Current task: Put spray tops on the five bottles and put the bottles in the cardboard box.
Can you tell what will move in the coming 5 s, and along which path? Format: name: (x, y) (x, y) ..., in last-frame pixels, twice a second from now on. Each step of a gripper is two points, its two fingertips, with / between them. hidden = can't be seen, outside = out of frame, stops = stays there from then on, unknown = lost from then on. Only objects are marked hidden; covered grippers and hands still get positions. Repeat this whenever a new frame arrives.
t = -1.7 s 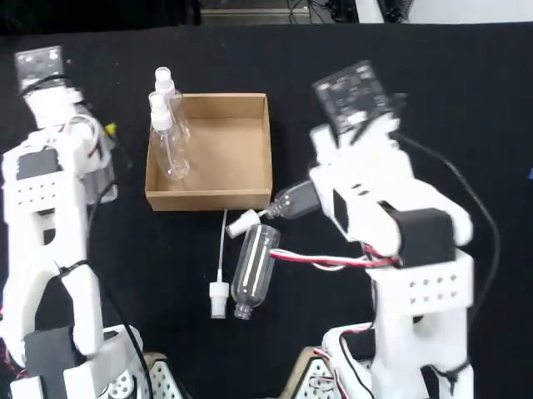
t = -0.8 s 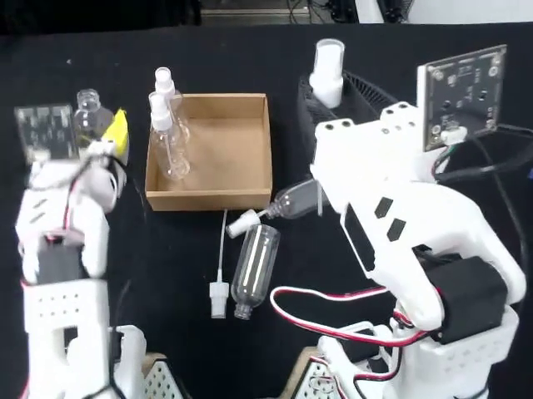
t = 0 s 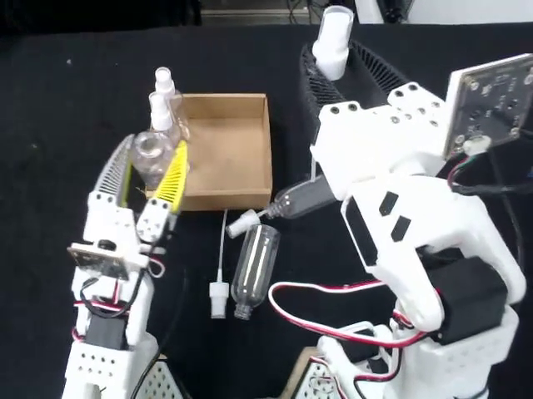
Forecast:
clear plastic bottle: (156, 161) (169, 163) (172, 164) (172, 164) (172, 164) (172, 164) (172, 164) (172, 163) (172, 163) (174, 166) (182, 189)
white spray top: (330, 61) (285, 59) (252, 74) (223, 83) (208, 89) (191, 84) (177, 83) (170, 98) (164, 118) (161, 137) (182, 158)
left gripper: (133, 135)/(183, 140) (149, 136)/(198, 143) (152, 136)/(201, 144) (152, 136)/(201, 144) (152, 136)/(201, 144) (152, 136)/(201, 144) (152, 136)/(201, 144) (151, 137)/(201, 144) (151, 137)/(201, 145) (152, 142)/(202, 152) (162, 168)/(208, 178)
right gripper: (306, 49)/(349, 41) (262, 48)/(303, 40) (227, 68)/(271, 56) (196, 80)/(241, 64) (179, 85)/(224, 65) (163, 79)/(206, 59) (152, 78)/(193, 60) (148, 96)/(186, 77) (143, 119)/(177, 99) (139, 137)/(170, 115) (136, 144)/(171, 110)

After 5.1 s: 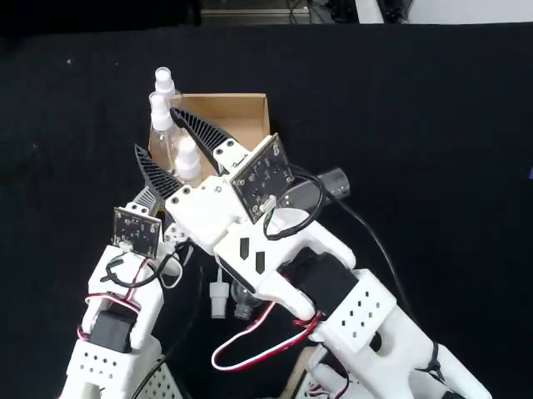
clear plastic bottle: (184, 195) (184, 185) (184, 184) (166, 181) (115, 163) (56, 138) (18, 127) (19, 141) (28, 150) (71, 151) (126, 153)
white spray top: (187, 162) (186, 154) (187, 153) (165, 148) (104, 130) (33, 98) (0, 89) (1, 106) (8, 114) (49, 115) (109, 120)
left gripper: (165, 174)/(210, 184) (169, 156)/(214, 168) (170, 155)/(215, 165) (148, 153)/(195, 161) (88, 137)/(139, 132) (25, 114)/(74, 100) (0, 112)/(35, 96) (0, 127)/(31, 109) (4, 135)/(39, 116) (42, 132)/(86, 117) (103, 131)/(148, 123)
right gripper: (136, 145)/(172, 108) (205, 131)/(240, 98) (328, 136)/(335, 135) (338, 158)/(345, 157) (342, 167)/(350, 166) stops

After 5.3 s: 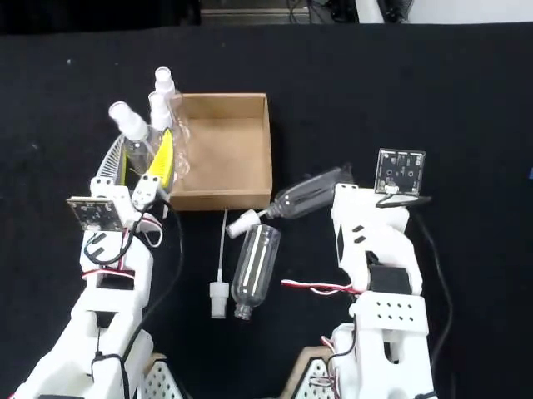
clear plastic bottle: (145, 156) (149, 159) (149, 157) (150, 157) (152, 152) (151, 152) (152, 156) (153, 154) (154, 157) (155, 161) (156, 163)
white spray top: (130, 124) (135, 124) (133, 121) (137, 121) (139, 115) (138, 115) (138, 121) (140, 118) (142, 121) (142, 125) (143, 127)
left gripper: (123, 134)/(168, 128) (130, 139)/(173, 132) (130, 137)/(172, 130) (131, 135)/(174, 131) (134, 131)/(175, 126) (132, 129)/(174, 124) (133, 135)/(175, 131) (134, 132)/(176, 128) (136, 135)/(177, 131) (137, 140)/(177, 136) (138, 142)/(178, 138)

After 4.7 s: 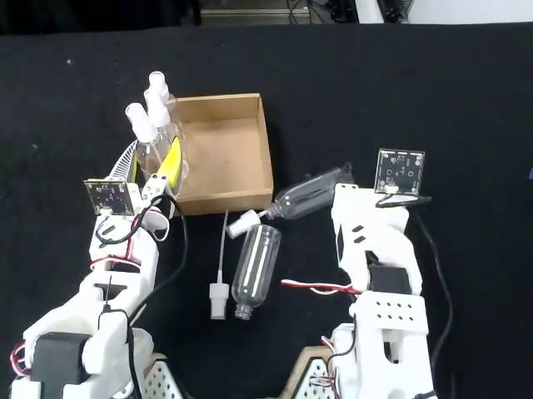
clear plastic bottle: (155, 161) (156, 163) (157, 165) (156, 167) (152, 168) (149, 164) (127, 163) (62, 173) (7, 193) hidden hidden
white spray top: (142, 126) (144, 127) (146, 129) (145, 132) (141, 134) (140, 129) (117, 126) (44, 137) hidden hidden hidden
left gripper: (137, 140)/(177, 136) (138, 143)/(178, 139) (139, 146)/(179, 142) (138, 147)/(178, 144) (134, 146)/(175, 142) (131, 141)/(172, 139) (106, 139)/(151, 135) (36, 154)/(80, 141) (0, 182)/(14, 160) (0, 202)/(1, 178) (0, 204)/(0, 181)

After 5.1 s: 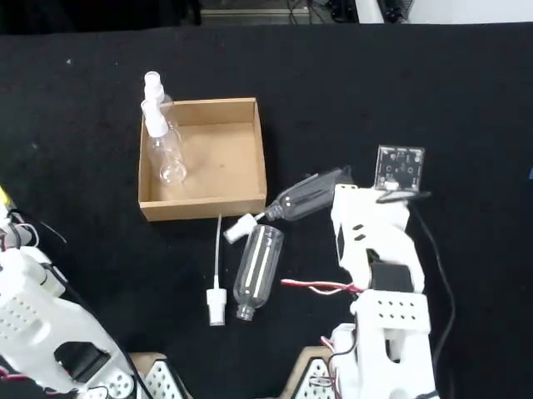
right gripper: (342, 167)/(350, 165) (242, 167)/(251, 163) (187, 178)/(195, 174) (178, 182)/(185, 178) (174, 183)/(182, 179) (173, 183)/(180, 178) (171, 180)/(179, 176) (169, 176)/(176, 172) (166, 173)/(174, 169) (176, 168)/(183, 164) (190, 159)/(197, 155)

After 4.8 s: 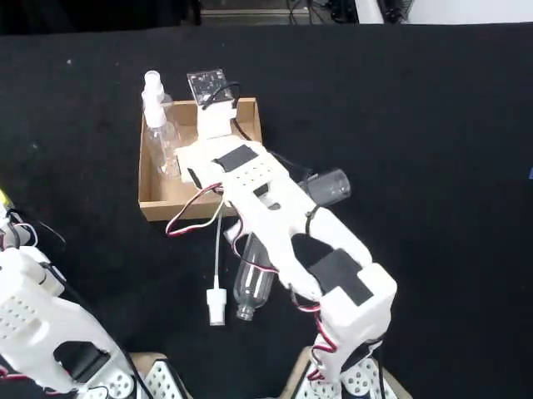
clear plastic bottle: hidden hidden hidden hidden hidden (1, 185) (5, 187) (7, 185) (11, 186) stops
left gripper: (0, 206)/(0, 184) (0, 204)/(0, 182) (0, 203)/(0, 180) (0, 196)/(0, 173) (0, 184)/(0, 162) (0, 171)/(2, 150) (0, 175)/(10, 155) (0, 173)/(13, 154) (0, 170)/(23, 154) (0, 166)/(34, 154) (0, 164)/(32, 151)
right gripper: (191, 160)/(198, 155) (188, 159)/(196, 154) (186, 158)/(193, 153) (221, 151)/(228, 147) (280, 146)/(287, 143) (325, 162)/(334, 161) (321, 172)/(329, 171) stops

